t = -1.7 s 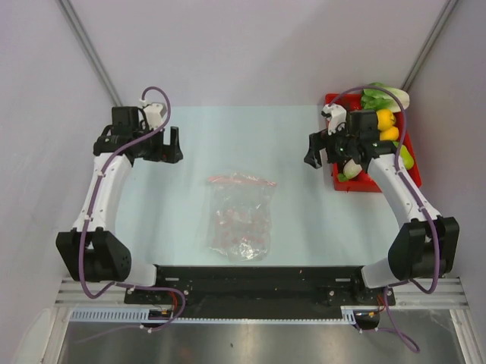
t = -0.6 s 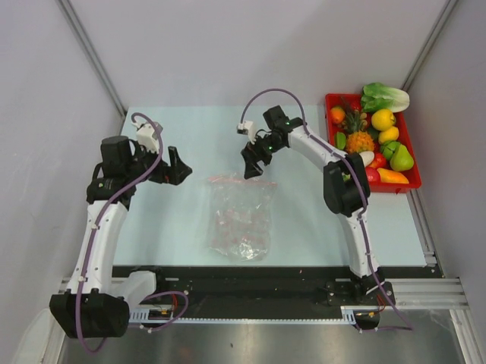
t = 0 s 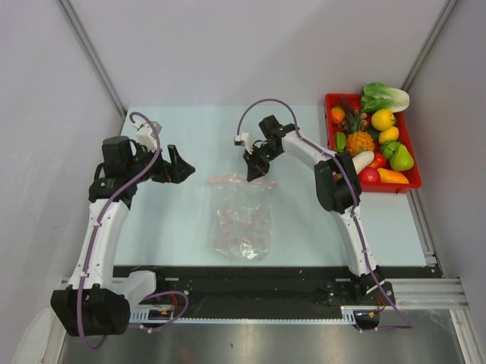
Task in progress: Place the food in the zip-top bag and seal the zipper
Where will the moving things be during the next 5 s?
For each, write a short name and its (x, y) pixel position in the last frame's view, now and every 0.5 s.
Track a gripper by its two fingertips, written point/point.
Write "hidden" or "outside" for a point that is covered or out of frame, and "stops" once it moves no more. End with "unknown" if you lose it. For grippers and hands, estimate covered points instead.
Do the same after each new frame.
clear zip-top bag: (241, 216) (235, 212) (234, 204) (237, 194) (236, 195) (232, 187) (220, 165) (219, 161) (233, 168) (239, 164) (242, 163)
robot's left gripper: (173, 165)/(193, 168) (162, 126)/(183, 127) (195, 139)/(212, 151) (211, 145)/(224, 158) (212, 147)/(225, 158) (224, 159)/(227, 163) (201, 135)/(201, 135) (233, 150)/(233, 150) (256, 160)/(256, 160) (256, 152)/(256, 152) (244, 150)/(244, 150)
robot's right gripper: (248, 180)/(248, 180) (241, 151)/(241, 151) (240, 171)/(240, 171) (238, 165)/(238, 165) (238, 168)/(238, 168) (237, 167)/(237, 167) (248, 152)/(251, 132) (274, 145)/(291, 131) (271, 160)/(286, 161) (274, 166)/(274, 166) (286, 166)/(286, 166)

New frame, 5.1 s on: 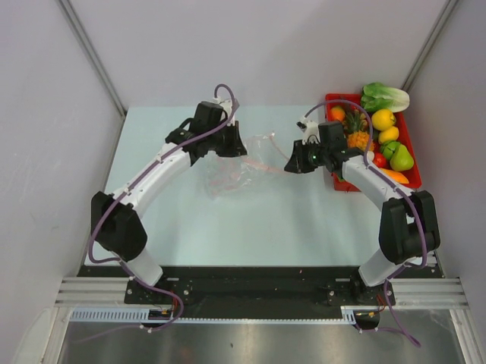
clear zip-top bag: (242, 164) (243, 164) (243, 165) (244, 166) (245, 164) (245, 163) (246, 163) (248, 165) (261, 160) stops
white radish with green leaves: (357, 165) (357, 165) (357, 165) (357, 165) (357, 165) (357, 165) (358, 163) (351, 140) (297, 134) (274, 157) (259, 174)
robot's left gripper: (245, 152)/(245, 152) (253, 156)/(253, 156) (255, 156)/(255, 156) (261, 160)/(261, 160) (262, 159)/(262, 159) (262, 156)/(262, 156) (262, 156)/(262, 156) (265, 158)/(265, 158) (271, 145)/(271, 145) (271, 142)/(271, 142) (272, 140)/(272, 140)
robot's right gripper: (286, 169)/(288, 168) (286, 170)/(294, 168) (294, 159)/(310, 156) (346, 162)/(367, 149) (362, 158)/(380, 169) (360, 150)/(374, 164) (360, 153)/(367, 161) (366, 124)/(372, 132) (292, 100)/(302, 99) (282, 132)/(295, 125) (324, 119)/(348, 113)

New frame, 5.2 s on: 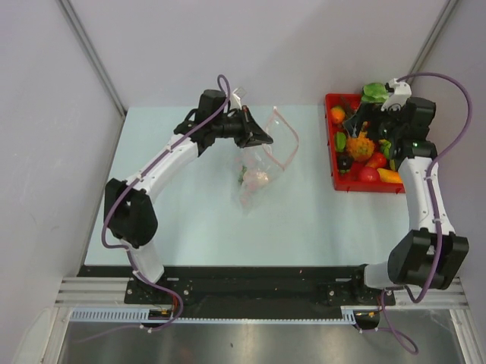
clear zip-top bag: (264, 158) (265, 159) (266, 159) (266, 160) (267, 160) (266, 160) (266, 160) (266, 160) (264, 163) stops
toy pineapple: (359, 140) (359, 140) (359, 140) (359, 140) (359, 141) (359, 142) (361, 142) (373, 112) (306, 87) (289, 131) (288, 137)
robot's left gripper: (272, 140)/(272, 140) (271, 143)/(271, 143) (270, 145)/(270, 145) (269, 146)/(269, 146) (269, 148)/(269, 148) (269, 147)/(269, 147) (269, 147)/(269, 147) (270, 147)/(270, 147) (274, 147)/(274, 147) (274, 150)/(274, 150) (272, 144)/(272, 144)
robot's right gripper: (345, 124)/(369, 122) (351, 136)/(372, 134) (350, 136)/(373, 134) (346, 125)/(367, 124) (343, 124)/(361, 121) (342, 127)/(362, 122) (352, 126)/(352, 126) (373, 85)/(373, 85) (314, 48)/(314, 48) (286, 102)/(286, 102) (287, 111)/(287, 111)

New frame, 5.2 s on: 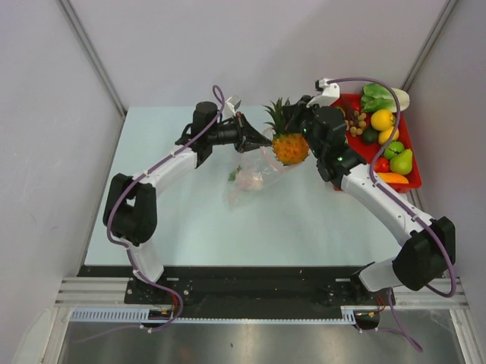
clear zip-top bag: (263, 165) (265, 165) (266, 178) (273, 158) (273, 166) (264, 151) (263, 157) (261, 153) (260, 152) (265, 156) (266, 155)
white radish with green leaves: (248, 179) (247, 183) (258, 201) (265, 185) (270, 203) (265, 185) (267, 188) (255, 182) (245, 181) (249, 187) (249, 187)
toy pineapple: (288, 138) (290, 131) (276, 149) (275, 156) (272, 175) (265, 160) (259, 163) (256, 160) (258, 162) (264, 168) (264, 169)
robot's left gripper: (272, 143)/(272, 143) (278, 133)/(278, 133) (278, 130)/(278, 130) (277, 132)/(277, 132) (274, 139)/(274, 139) (245, 128)/(245, 128) (235, 142)/(243, 142) (246, 132)/(246, 132) (252, 132)/(252, 132) (258, 129)/(258, 129) (260, 129)/(260, 129)
robot's right gripper: (286, 106)/(286, 106) (299, 96)/(299, 96) (278, 119)/(278, 119) (286, 122)/(300, 120) (297, 138)/(300, 137) (286, 140)/(286, 140) (289, 142)/(289, 142) (289, 140)/(289, 140) (297, 137)/(297, 137) (319, 131)/(336, 132) (335, 159)/(352, 155)

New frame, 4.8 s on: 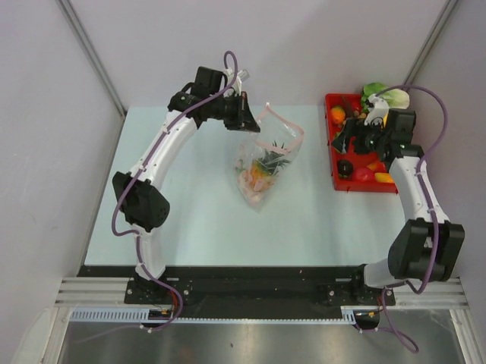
dark purple round fruit: (345, 168) (345, 168) (345, 168) (339, 134) (287, 120) (268, 141) (253, 154) (242, 163) stops
red apple: (364, 175) (364, 175) (363, 175) (363, 174) (359, 174) hidden hidden (365, 175) (365, 175) (363, 171) (353, 130)
robot's right gripper: (332, 143)/(351, 142) (338, 166)/(352, 162) (337, 169)/(352, 164) (345, 152)/(360, 147) (282, 127)/(294, 114) (261, 139)/(275, 127) (288, 124)/(306, 112) (350, 164)/(370, 158) (353, 179)/(375, 176) (352, 177)/(370, 174) (347, 138)/(365, 135)

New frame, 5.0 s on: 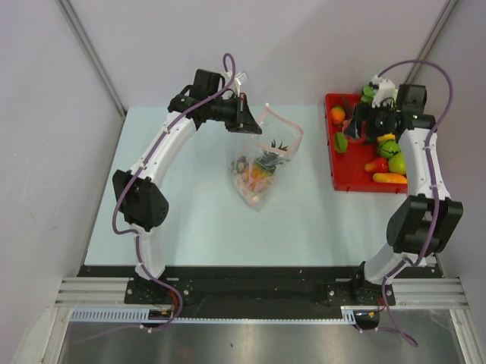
red apple: (352, 127) (285, 123) (269, 134) (256, 142) (250, 146) (249, 147) (249, 147) (249, 148) stops
green starfruit: (341, 142) (341, 142) hidden hidden (341, 142) (341, 142) (341, 142) (343, 141) (317, 99) (280, 124) (258, 153)
robot's right gripper: (345, 132)/(363, 129) (274, 123)/(287, 113) (263, 142)/(275, 134) (256, 141)/(272, 133) (317, 118)/(337, 114) (335, 144)/(352, 145) (337, 142)/(352, 141) (338, 144)/(347, 144) (330, 99)/(339, 98) (275, 133)/(282, 130) (266, 142)/(281, 132)

